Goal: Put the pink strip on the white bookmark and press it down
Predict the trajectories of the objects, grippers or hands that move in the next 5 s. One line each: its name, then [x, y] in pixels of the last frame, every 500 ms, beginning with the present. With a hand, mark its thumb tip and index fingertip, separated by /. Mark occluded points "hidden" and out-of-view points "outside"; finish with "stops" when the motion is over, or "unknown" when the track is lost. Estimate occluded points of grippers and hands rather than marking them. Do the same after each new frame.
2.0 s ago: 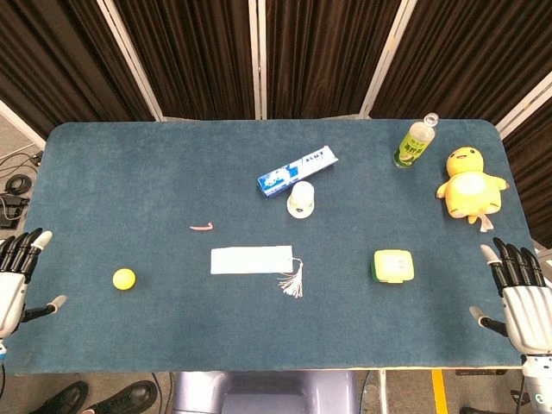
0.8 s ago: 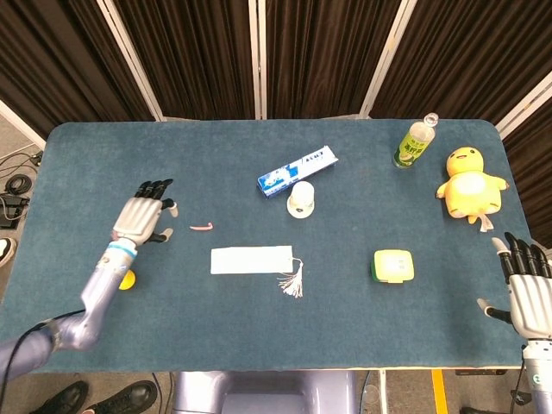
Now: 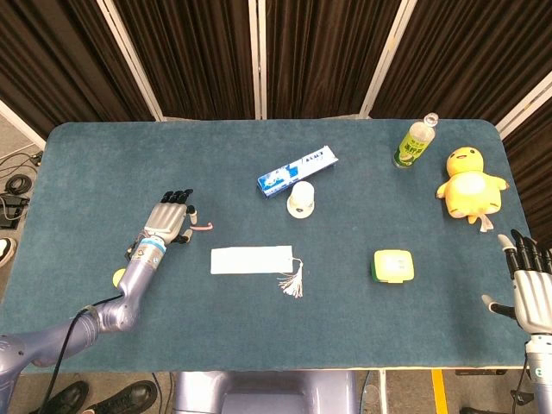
pink strip: [202, 228] [203, 229] [222, 236] [237, 242] [246, 247] [249, 254] stops
left robot hand: [190, 231]/[194, 223] [192, 230]/[195, 226] [211, 233]/[214, 230] [227, 238]/[230, 234] [236, 244]/[240, 240] [236, 254]/[243, 246] [228, 267]/[244, 240] [208, 239]/[228, 185] [132, 229]/[129, 164] [90, 262]/[76, 195] [85, 265]/[70, 198]
right robot hand: [483, 296]/[499, 235] [483, 296]/[499, 235] [482, 297]/[498, 236] [482, 298]/[498, 237] [483, 297]/[500, 236] [485, 297]/[502, 236] [484, 298]/[501, 236] [482, 298]/[499, 237] [474, 298]/[486, 238] [430, 284]/[427, 225] [344, 268]/[317, 223]

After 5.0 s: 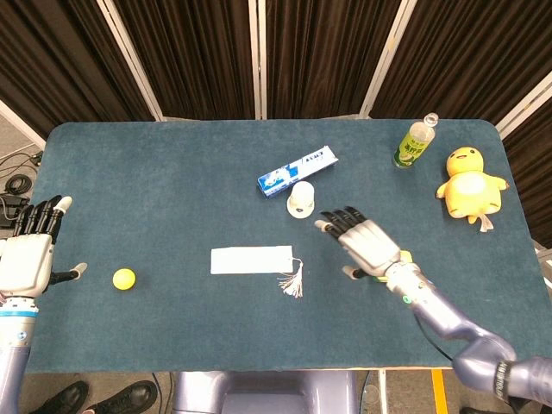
pink strip: [249, 255] [249, 255] [249, 255] [249, 255] [249, 255] [249, 255] [252, 257] [254, 260] [256, 262] [260, 263] [263, 264]
right robot hand: [344, 268]/[317, 223] [304, 270]/[279, 242] [289, 278]/[271, 261] [277, 277]/[255, 262] [273, 277]/[250, 260] [273, 276]/[251, 260] [275, 276]/[253, 259] [276, 277]/[254, 261] [277, 278]/[256, 262] [279, 279]/[260, 265] [282, 278]/[262, 263]

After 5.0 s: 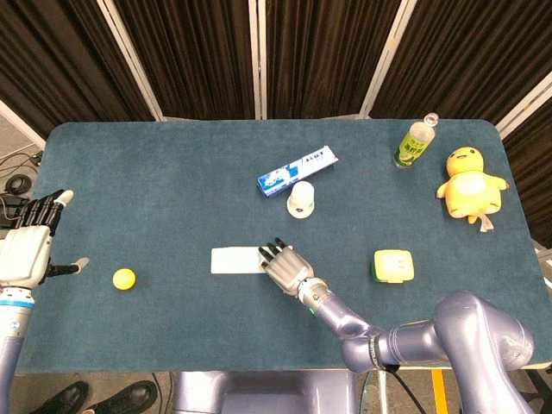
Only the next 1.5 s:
pink strip: [263, 264] [265, 265] hidden [272, 272]
right robot hand: [282, 278]/[262, 263] [283, 278]/[264, 264] [282, 279]/[260, 265] [321, 258]/[295, 209]

